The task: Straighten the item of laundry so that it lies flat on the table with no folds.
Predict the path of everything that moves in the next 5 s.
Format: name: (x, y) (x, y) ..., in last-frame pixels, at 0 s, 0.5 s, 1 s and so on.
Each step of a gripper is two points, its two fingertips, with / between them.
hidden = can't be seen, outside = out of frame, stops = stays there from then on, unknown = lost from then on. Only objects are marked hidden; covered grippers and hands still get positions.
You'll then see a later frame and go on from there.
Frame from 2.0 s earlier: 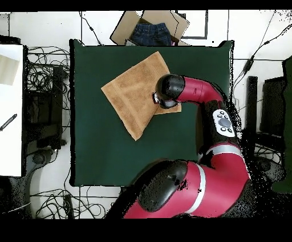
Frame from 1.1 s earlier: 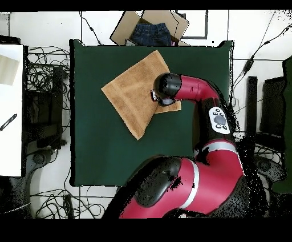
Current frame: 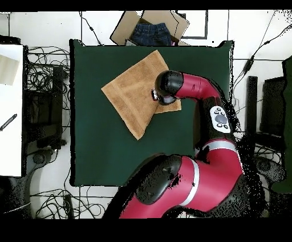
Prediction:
tan towel: (142, 94) (142, 94) (142, 94) (142, 94) (142, 95) (143, 96) (144, 99) stops
gripper: (160, 97)/(160, 97) (161, 97)/(161, 97) (162, 97)/(162, 97) (162, 97)/(162, 97) (164, 100)/(164, 100) (165, 106)/(165, 106) (165, 117)/(165, 117) (167, 130)/(167, 130) (170, 135)/(170, 135) (166, 134)/(166, 134) (154, 125)/(154, 125)

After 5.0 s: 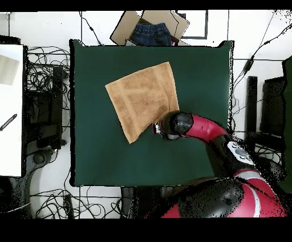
gripper: (158, 129)/(158, 129) (147, 119)/(147, 119) (148, 118)/(148, 118) (148, 118)/(148, 118) (146, 118)/(146, 118) (146, 118)/(146, 118) (146, 117)/(146, 117) (148, 114)/(148, 114) (148, 113)/(148, 113) (148, 113)/(148, 113) (142, 107)/(142, 107)

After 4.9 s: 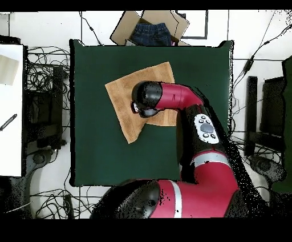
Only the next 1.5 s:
gripper: (142, 107)/(142, 107) (143, 99)/(143, 99) (156, 95)/(156, 95) (172, 100)/(172, 100)

